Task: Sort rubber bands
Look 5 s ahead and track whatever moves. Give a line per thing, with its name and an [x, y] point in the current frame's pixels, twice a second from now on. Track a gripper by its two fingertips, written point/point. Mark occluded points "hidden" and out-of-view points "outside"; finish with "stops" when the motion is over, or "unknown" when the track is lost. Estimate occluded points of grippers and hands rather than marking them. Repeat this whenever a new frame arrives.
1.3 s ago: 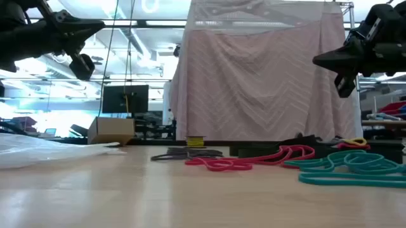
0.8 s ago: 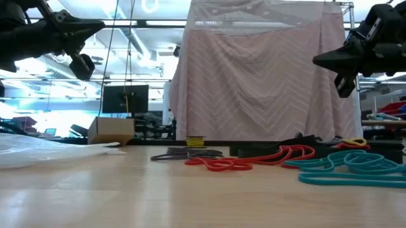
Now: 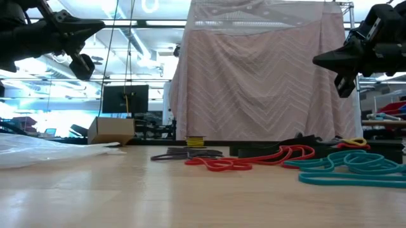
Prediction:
robot's left gripper: [106, 25]/[105, 23] [106, 25]/[105, 23] [106, 25]/[105, 23] [106, 25]/[105, 24] [106, 25]/[105, 24] [106, 25]/[105, 23] [111, 28]/[111, 26] outside outside outside outside
robot's right gripper: [313, 62]/[313, 62] [313, 62]/[313, 62] [313, 62]/[313, 62] [313, 62]/[313, 62] [313, 62]/[312, 62] [312, 41]/[312, 41] outside outside outside outside outside

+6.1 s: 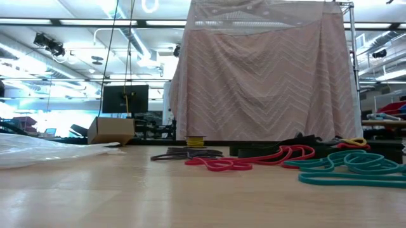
robot's left gripper: outside outside outside outside outside outside outside outside [67, 20]/[67, 19] [36, 97]/[42, 89] [37, 132]/[47, 122]
robot's right gripper: outside outside outside outside outside [267, 11]/[267, 11] [225, 15]/[225, 15] [207, 18]/[207, 18] [178, 49]/[178, 49] [200, 46]/[200, 46] [205, 55]/[205, 55]

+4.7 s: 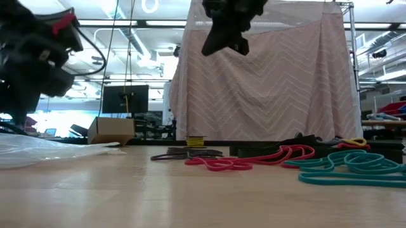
wide black rubber band: [285, 143] [285, 143] [285, 143] [285, 143] [285, 143] [285, 143] [285, 143] [285, 143] [285, 143] [285, 142] [262, 111]
robot's left gripper: [16, 122]/[27, 111] [35, 135]/[45, 126] [43, 141]/[53, 134] [43, 141]/[53, 133] [42, 141]/[53, 133] [83, 109]/[90, 97] outside outside outside outside outside
robot's right gripper: [205, 54]/[205, 54] [205, 56]/[205, 56] [205, 55]/[205, 55] [205, 56]/[205, 56] [205, 57]/[205, 57] [197, 44]/[197, 44] [150, 85]/[150, 85] [163, 134]/[164, 135] [253, 129]/[255, 130] [260, 152]/[268, 154] [242, 105]/[242, 105]

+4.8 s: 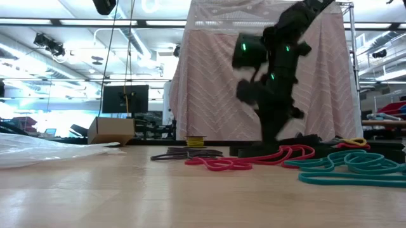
wide black rubber band: [284, 141] [218, 51] [235, 104] [272, 134] [266, 138] [260, 143] [254, 147] stops
clear plastic bag: [48, 148] [48, 148] [48, 148] [48, 148] [48, 148] [48, 148] [48, 148] [56, 141] [83, 140] [97, 142] [99, 143]
robot's left gripper: outside outside outside outside outside [49, 76]/[49, 76] [4, 115]/[4, 115] outside [47, 170]/[47, 170] [55, 91]/[58, 90] outside
robot's right gripper: [262, 142]/[262, 142] [219, 48]/[219, 48] [222, 84]/[222, 84] [267, 124]/[267, 125] [232, 71]/[244, 90] [222, 72]/[229, 81] [235, 33]/[235, 33] [266, 27]/[266, 27] [278, 21]/[278, 21] [275, 14]/[274, 21] [221, 48]/[220, 62]

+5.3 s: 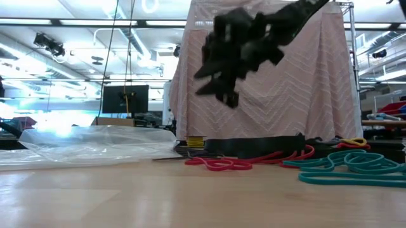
clear plastic bag: [100, 144] [100, 144] [100, 144] [100, 144] [100, 144] [123, 145] [136, 146] [174, 106] [220, 30] [249, 6] [270, 2]
robot's left gripper: outside outside outside [124, 66]/[124, 63] [121, 122]/[122, 120] [148, 134]/[149, 131] [154, 128]/[154, 125] outside outside outside outside
robot's right gripper: [195, 82]/[196, 95] [172, 111]/[176, 124] [176, 124]/[181, 135] [173, 122]/[179, 135] [180, 134]/[187, 145] [181, 134]/[189, 145] [182, 135]/[183, 136] [190, 68]/[190, 68] outside outside outside

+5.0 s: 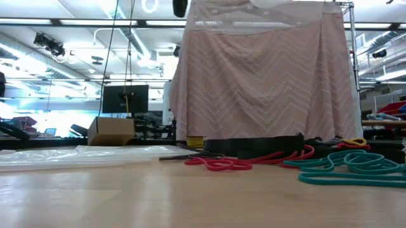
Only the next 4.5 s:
clear plastic bag: [270, 2] [260, 10] [255, 6] [257, 5] [259, 5] [260, 5] [255, 8] [240, 27] [221, 55] [227, 54]
robot's left gripper: outside outside outside outside outside outside outside [198, 6]/[198, 6] [191, 27]/[191, 27] [196, 27]/[196, 27]
robot's right gripper: outside outside outside outside outside outside outside outside outside [213, 1]/[211, 9]

